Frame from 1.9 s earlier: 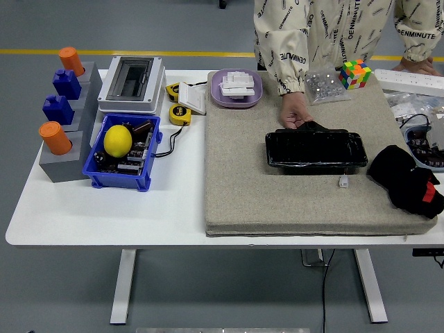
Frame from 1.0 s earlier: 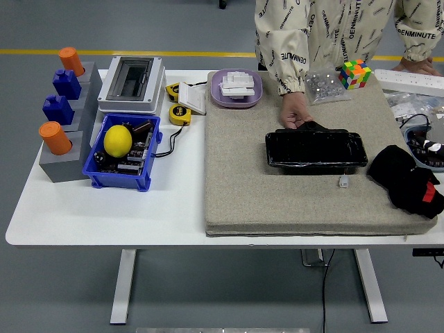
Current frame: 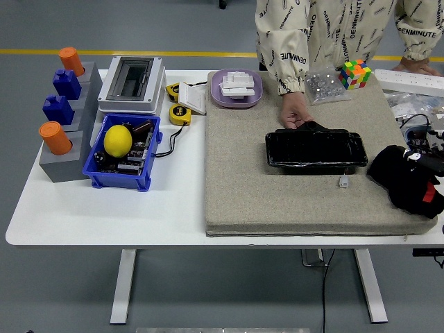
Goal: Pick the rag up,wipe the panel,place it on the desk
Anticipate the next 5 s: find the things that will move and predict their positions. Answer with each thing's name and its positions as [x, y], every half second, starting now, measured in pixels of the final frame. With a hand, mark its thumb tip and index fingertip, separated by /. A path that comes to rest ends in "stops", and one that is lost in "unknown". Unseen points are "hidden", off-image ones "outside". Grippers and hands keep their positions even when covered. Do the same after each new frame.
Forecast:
black rag with red tag: [406, 182] [406, 182] [406, 182] [406, 182] [405, 182] [404, 182] [407, 182] [412, 169] [403, 156] [384, 149] [372, 148]
right robot hand: [398, 149]/[429, 132] [377, 155]/[407, 141] [372, 165]/[403, 150] [373, 172]/[403, 157] [375, 177]/[403, 163] [380, 181]/[405, 168] [387, 180]/[409, 166] [395, 166]/[417, 151] [386, 154]/[408, 139] [366, 148]/[388, 133] [352, 148]/[374, 133]
human hand on the right: [393, 70]/[416, 76] [393, 70]/[416, 76] [393, 70]/[416, 76] [393, 70]/[416, 76] [393, 70]/[416, 76] [393, 70]/[420, 76] [392, 70]/[427, 75] stops

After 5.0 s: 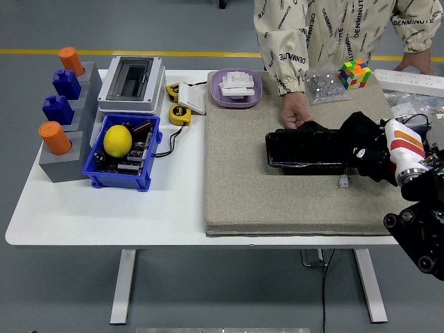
black rag with red tag: [372, 148] [343, 142] [318, 138] [295, 149] [272, 155] [291, 152] [321, 149] [361, 152] [389, 157] [378, 153] [356, 148]
right robot hand: [352, 148]/[374, 133] [325, 144]/[346, 128] [300, 139]/[321, 123] [277, 153]/[296, 135] [255, 162]/[272, 142] [273, 157]/[291, 138] [303, 153]/[321, 135] [343, 154]/[362, 138] [370, 158]/[390, 142] [359, 155]/[378, 138] [335, 151]/[354, 134]

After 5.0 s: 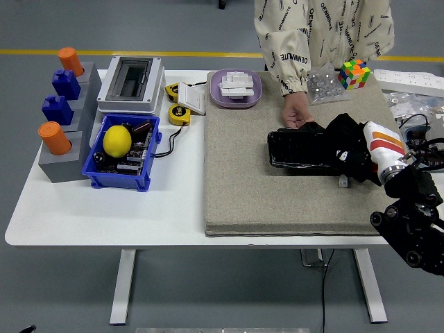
black rag with red tag: [356, 148] [319, 145] [281, 148] [271, 152] [291, 148] [320, 145] [363, 147] [381, 150] [375, 149] [348, 146] [311, 146]
right robot hand: [335, 151]/[354, 134] [300, 150]/[318, 132] [265, 155]/[281, 134] [253, 159]/[268, 138] [274, 154]/[290, 134] [303, 149]/[320, 131] [345, 148]/[364, 132] [363, 150]/[382, 134] [356, 149]/[375, 133] [329, 149]/[348, 132] [292, 151]/[309, 133]
human hand on the right: outside outside outside outside outside outside outside [400, 70]/[428, 74] [399, 70]/[426, 74] [401, 67]/[416, 70] [401, 66]/[407, 69]

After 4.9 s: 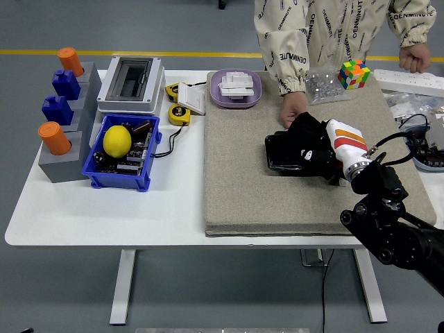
black rag with red tag: [319, 145] [276, 151] [265, 154] [294, 149] [333, 147] [367, 151] [391, 157] [400, 160] [404, 160] [405, 158] [395, 152]
glossy black panel: [315, 150] [316, 148] [316, 148] [319, 149] [321, 149] [324, 149] [325, 148] [322, 146] [321, 147] [320, 147] [316, 147]
right robot hand: [300, 150]/[318, 132] [259, 157]/[275, 137] [248, 160]/[263, 139] [278, 155]/[294, 135] [315, 151]/[333, 133] [347, 153]/[366, 137] [371, 159]/[390, 143] [382, 161]/[400, 144] [386, 160]/[406, 143] [388, 158]/[408, 141] [377, 153]/[396, 135]
human hand on the left: [307, 121]/[298, 127] [309, 121]/[299, 126] [309, 120]/[299, 126] [313, 121]/[302, 126] [316, 121]/[304, 127] [318, 121]/[305, 127] [319, 119]/[307, 125] [317, 119]/[304, 125] [315, 119]/[303, 125] stops

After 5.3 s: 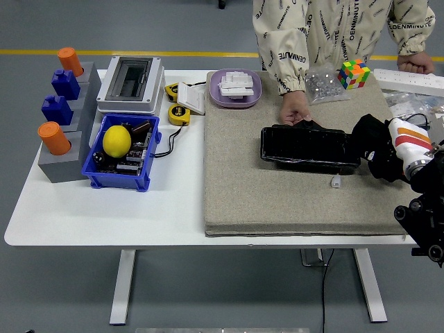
black rag with red tag: [383, 148] [359, 145] [361, 141] [366, 134] [379, 136] [383, 135] [388, 135] [398, 136] [398, 143] [388, 157] [386, 160]
glossy black panel: [311, 146] [289, 143] [290, 143] [295, 144] [295, 144] [296, 144] [297, 144] [299, 144] stops
right robot hand: [363, 150]/[381, 131] [341, 149]/[357, 128] [343, 145]/[359, 124] [348, 137]/[365, 116] [361, 139]/[377, 118] [366, 138]/[382, 116] [371, 138]/[387, 116] [382, 139]/[398, 117] [380, 146]/[397, 126] [370, 158]/[389, 144] [376, 157]/[395, 141]
human hand on the left: [309, 119]/[298, 123] [301, 122]/[290, 119] [296, 117]/[284, 119] [297, 117]/[285, 120] [296, 117]/[285, 120] [296, 117]/[285, 121] [297, 116]/[286, 121] stops

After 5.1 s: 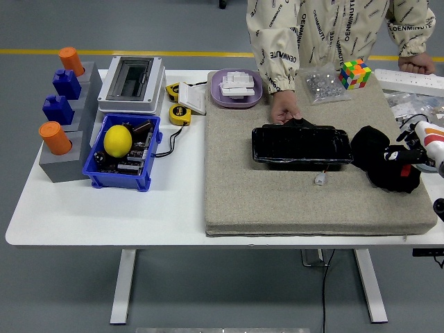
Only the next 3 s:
right robot hand: [377, 156]/[398, 139] [407, 106]/[429, 89] outside outside outside outside outside
human hand on the right: [400, 68]/[404, 71] [402, 60]/[407, 62] [367, 82]/[386, 96] [359, 120]/[385, 135] [364, 139]/[390, 153] [371, 122]/[397, 134] [411, 49]/[420, 59]

